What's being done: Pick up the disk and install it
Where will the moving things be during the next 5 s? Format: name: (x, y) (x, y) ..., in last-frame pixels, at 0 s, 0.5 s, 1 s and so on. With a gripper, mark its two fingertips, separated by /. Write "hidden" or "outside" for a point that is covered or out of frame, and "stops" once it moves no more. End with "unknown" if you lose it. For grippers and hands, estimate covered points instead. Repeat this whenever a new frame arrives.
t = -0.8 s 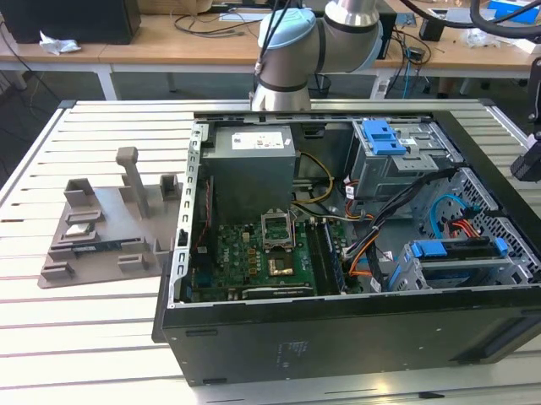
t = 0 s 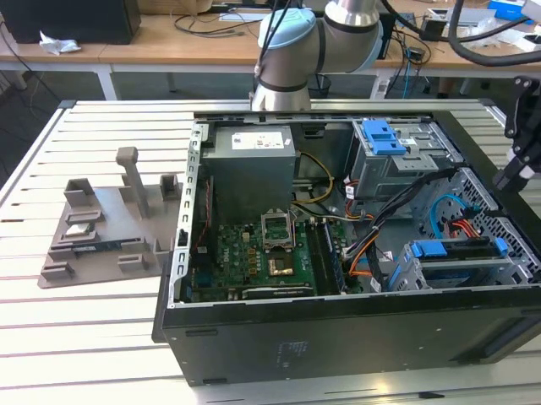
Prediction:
black robot gripper: (495, 181)/(500, 189) (487, 186)/(493, 194) (480, 191)/(486, 199) (473, 195)/(479, 204) (467, 200)/(473, 209) (464, 205)/(469, 213) (462, 208)/(467, 216) (461, 218)/(467, 226) (460, 227)/(466, 236) (459, 233)/(464, 242) (457, 236)/(463, 244)

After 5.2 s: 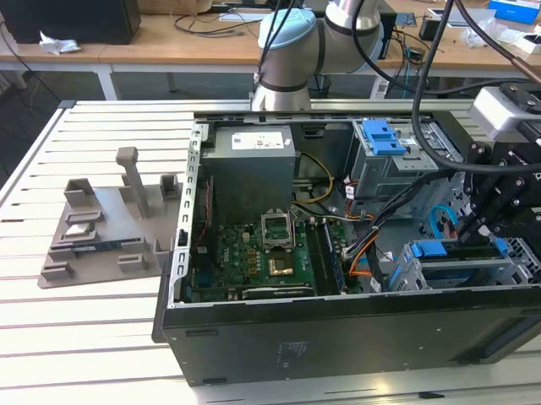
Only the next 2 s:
black robot gripper: (456, 237)/(462, 245) (455, 239)/(461, 247) (455, 240)/(461, 248) (459, 234)/(465, 242) (464, 223)/(470, 231)

